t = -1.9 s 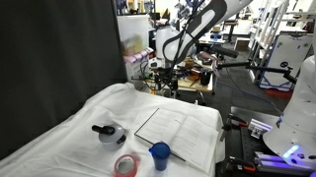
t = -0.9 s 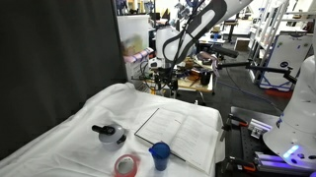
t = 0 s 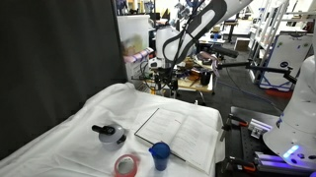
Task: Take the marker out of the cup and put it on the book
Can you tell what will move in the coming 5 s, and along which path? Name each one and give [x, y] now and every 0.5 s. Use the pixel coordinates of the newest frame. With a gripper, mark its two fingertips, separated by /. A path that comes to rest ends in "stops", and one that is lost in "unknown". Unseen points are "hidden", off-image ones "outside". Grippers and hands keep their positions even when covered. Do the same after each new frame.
gripper: [160, 90]/[172, 95] [160, 90]/[172, 95] [163, 91]/[175, 95] [163, 91]/[175, 95] [162, 91]/[175, 95] [162, 91]/[175, 95] [150, 95]/[162, 99] [144, 96]/[157, 100] stops

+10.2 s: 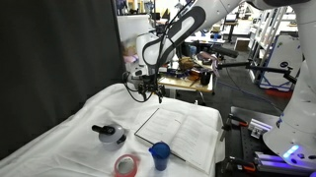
gripper: [146, 100]/[160, 102] [146, 101]/[160, 103] [150, 103]/[164, 103] [152, 102]/[166, 102] [147, 102]/[161, 103] [149, 99]/[163, 100] [149, 100]/[163, 101] [149, 100]/[163, 101] [149, 100]/[163, 101] [151, 102]/[164, 103] [149, 108]/[162, 109]

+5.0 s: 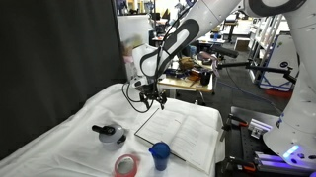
gripper: [149, 108]/[162, 109] [140, 107]/[154, 108] [140, 109]/[155, 110] [147, 114]/[161, 115] [142, 117]/[157, 117] [135, 108]/[150, 110] [134, 120]/[151, 121] [142, 131]/[159, 130] [144, 129]/[161, 128] [139, 133]/[158, 132] [138, 137]/[158, 136]

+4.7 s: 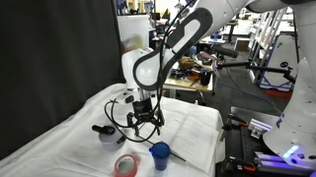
gripper: [138, 134]/[158, 133] [139, 139]/[158, 137] [141, 143]/[160, 142] [136, 147]/[155, 147] [135, 149]/[155, 148] [140, 148]/[159, 146] [142, 148]/[161, 146] [143, 149]/[162, 147] [145, 150]/[163, 148] [143, 147]/[161, 145] [143, 147]/[161, 145]

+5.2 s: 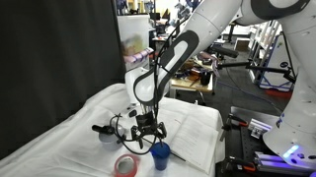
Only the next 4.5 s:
gripper: [143, 147]/[161, 145] [143, 147]/[161, 145] [143, 148]/[161, 146] [143, 149]/[162, 147] [140, 149]/[158, 148] [140, 150]/[159, 148] [140, 150]/[159, 148] [140, 150]/[159, 148] [140, 150]/[159, 148] [144, 151]/[157, 150]

